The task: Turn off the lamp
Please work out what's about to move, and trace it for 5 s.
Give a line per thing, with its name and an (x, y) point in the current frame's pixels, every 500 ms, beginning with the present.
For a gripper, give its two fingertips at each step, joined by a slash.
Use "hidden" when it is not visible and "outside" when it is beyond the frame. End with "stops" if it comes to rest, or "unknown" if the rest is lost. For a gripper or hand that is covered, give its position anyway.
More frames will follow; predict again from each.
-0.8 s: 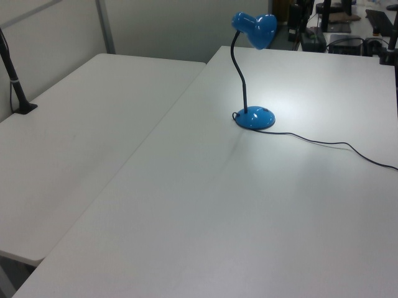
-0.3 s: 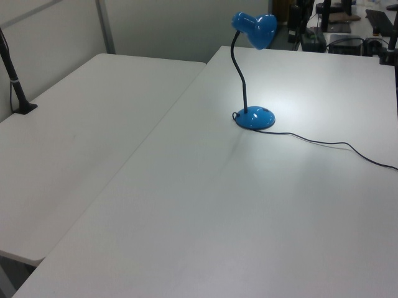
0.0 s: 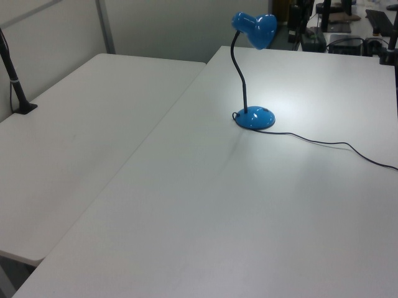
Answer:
gripper: (301, 34)/(292, 43) (309, 34)/(312, 44) (308, 66)/(309, 70) (286, 90)/(286, 90) (275, 100)/(275, 100) (271, 106)/(271, 106) (268, 110)/(268, 110) (283, 118)/(283, 118) (308, 81)/(307, 87) (308, 48)/(306, 58) (298, 38)/(292, 48)

